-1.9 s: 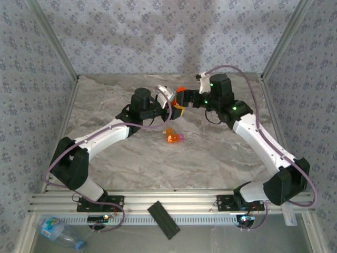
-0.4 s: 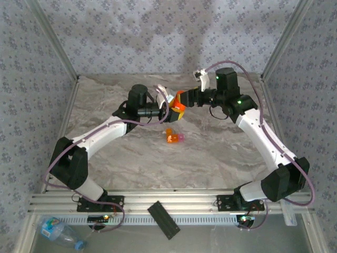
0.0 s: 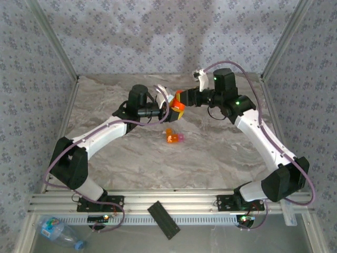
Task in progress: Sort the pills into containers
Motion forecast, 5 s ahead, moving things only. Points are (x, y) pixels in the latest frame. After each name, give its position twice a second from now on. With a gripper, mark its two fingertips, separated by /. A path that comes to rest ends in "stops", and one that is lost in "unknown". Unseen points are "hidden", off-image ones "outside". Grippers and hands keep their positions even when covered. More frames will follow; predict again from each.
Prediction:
robot's right gripper: (178, 96)/(184, 94) (174, 95)/(181, 96) (179, 90)/(193, 92) (185, 93)/(197, 90) (180, 97)/(190, 93) (180, 96)/(186, 94) (175, 97)/(183, 98) (175, 93)/(190, 96) (188, 90)/(202, 88) (177, 94)/(189, 90) (179, 96)/(185, 93)

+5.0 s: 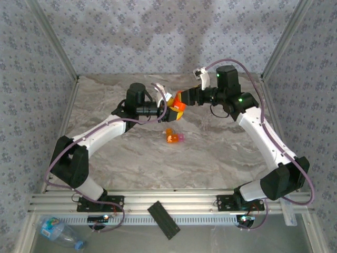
orange pill bottle: (180, 102) (178, 101) (176, 100) (176, 99) (176, 99) (177, 96) (177, 90) (177, 94) (178, 102) stops
robot's left gripper: (180, 105)/(182, 112) (177, 103)/(181, 109) (174, 102)/(180, 107) (175, 98)/(182, 104) (175, 100)/(181, 105) (176, 97)/(182, 103) (177, 92)/(183, 98) (175, 94)/(181, 100) (179, 105)/(182, 111) stops
robot's right gripper: (179, 96)/(185, 93) (177, 93)/(183, 92) (174, 91)/(181, 91) (174, 87)/(183, 88) (173, 91)/(182, 90) (172, 93)/(183, 91) (171, 95)/(187, 93) (187, 94)/(201, 90) (181, 93)/(193, 89) (176, 98)/(186, 94) (177, 98)/(183, 96)

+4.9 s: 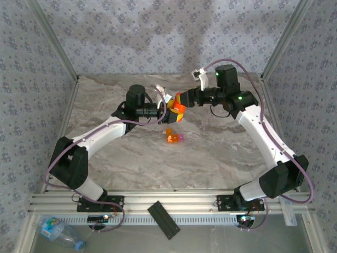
orange pill bottle: (179, 104) (178, 103) (173, 103) (175, 101) (177, 99) (177, 101) (176, 102) (176, 102) (176, 102) (175, 102) (172, 100)
robot's left gripper: (180, 107)/(182, 114) (179, 106)/(182, 112) (173, 105)/(178, 111) (174, 99)/(180, 104) (177, 100)/(181, 106) (177, 106)/(181, 112) (176, 105)/(180, 112) (175, 105)/(179, 112) (176, 104)/(180, 110) (176, 104)/(179, 110) (171, 102)/(176, 108)
robot's right gripper: (177, 98)/(184, 95) (175, 97)/(182, 96) (170, 96)/(178, 96) (173, 96)/(187, 97) (186, 93)/(199, 92) (182, 93)/(194, 90) (177, 93)/(188, 89) (176, 94)/(186, 91) (175, 96)/(183, 93) (176, 97)/(181, 95) (171, 93)/(178, 94)

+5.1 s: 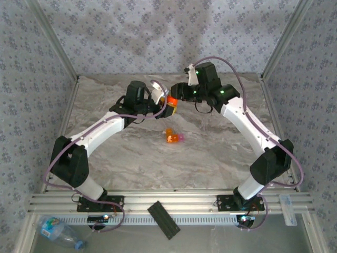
orange pill bottle: (172, 100) (174, 94) (177, 95) (177, 98) (176, 98) (174, 97) (174, 93) (171, 91) (175, 95) stops
robot's left gripper: (171, 102)/(176, 107) (173, 97)/(178, 102) (177, 97)/(180, 103) (178, 100)/(180, 105) (177, 99)/(179, 105) (173, 100)/(178, 105) (174, 93)/(179, 99) (172, 93)/(176, 99) (176, 97)/(178, 102) stops
robot's right gripper: (171, 93)/(178, 94) (183, 90)/(197, 92) (183, 84)/(193, 80) (175, 90)/(182, 86) (175, 90)/(180, 88) (173, 90)/(180, 91) (177, 86)/(191, 89) (186, 80)/(197, 78) (175, 86)/(184, 82) (174, 88)/(182, 84) (175, 88)/(180, 86)

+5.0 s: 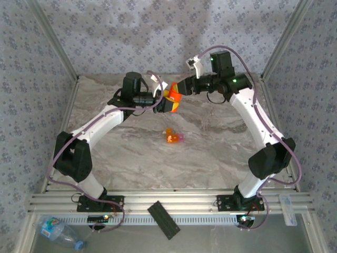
robot's right gripper: (174, 88)/(180, 86) (171, 88)/(178, 88) (174, 86)/(187, 88) (184, 82)/(196, 80) (175, 88)/(186, 84) (176, 89)/(182, 86) (174, 90)/(182, 91) (177, 86)/(191, 89) (183, 84)/(195, 80) (178, 89)/(188, 85) (178, 90)/(184, 88)

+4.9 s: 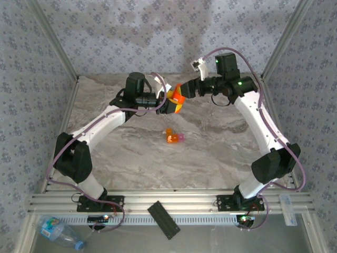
orange pill bottle: (179, 98) (175, 96) (175, 95) (175, 88) (179, 90) (179, 94) (179, 95) (177, 95) (178, 92) (181, 90) (181, 95)
robot's left gripper: (179, 98)/(181, 105) (175, 97)/(179, 103) (174, 96)/(180, 102) (174, 90)/(179, 95) (178, 92)/(181, 98) (179, 96)/(182, 102) (179, 96)/(182, 102) (175, 98)/(181, 104) (177, 93)/(183, 98) (179, 91)/(182, 97) (182, 96)/(184, 102)
robot's right gripper: (178, 90)/(185, 87) (175, 88)/(181, 87) (174, 87)/(183, 88) (182, 84)/(195, 85) (181, 82)/(192, 78) (180, 87)/(188, 83) (180, 88)/(185, 86) (174, 90)/(182, 90) (177, 84)/(190, 86) (190, 80)/(202, 78) (179, 87)/(189, 83)

